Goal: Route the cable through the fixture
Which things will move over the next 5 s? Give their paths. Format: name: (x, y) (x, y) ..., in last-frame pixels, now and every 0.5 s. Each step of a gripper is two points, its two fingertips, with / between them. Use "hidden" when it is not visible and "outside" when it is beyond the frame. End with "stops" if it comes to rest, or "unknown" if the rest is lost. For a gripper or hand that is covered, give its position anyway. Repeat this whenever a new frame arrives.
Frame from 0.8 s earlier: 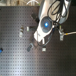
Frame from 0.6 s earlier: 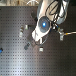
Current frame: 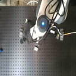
white cable with colored bands: (51, 28) (50, 28) (49, 29) (48, 30) (48, 31) (48, 32) (49, 31) (49, 31) (48, 31) stops
robot's right gripper: (41, 31)/(42, 31) (41, 31)/(41, 31) (40, 31)/(41, 31) (40, 30)/(41, 31) (40, 29)/(40, 29) (42, 26)/(42, 26) (46, 26)/(47, 26) (44, 26)/(45, 26) (43, 25)/(44, 25) (41, 25)/(41, 25) (42, 25)/(43, 25)

